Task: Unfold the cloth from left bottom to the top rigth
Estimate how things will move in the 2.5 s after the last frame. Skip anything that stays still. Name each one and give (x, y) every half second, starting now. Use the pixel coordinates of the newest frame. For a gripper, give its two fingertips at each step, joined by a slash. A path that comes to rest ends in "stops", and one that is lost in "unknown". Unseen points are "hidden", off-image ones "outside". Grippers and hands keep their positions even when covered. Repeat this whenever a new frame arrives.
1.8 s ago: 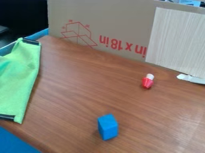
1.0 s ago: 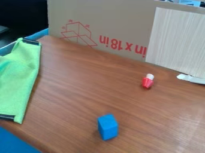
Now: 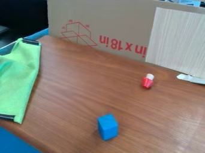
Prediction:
green cloth: (17, 78) (19, 79) (21, 79) (25, 78) (34, 78) (38, 78)
black robot gripper: outside outside outside (65, 62)/(61, 62) (83, 64)/(80, 64) (92, 62)/(88, 61)

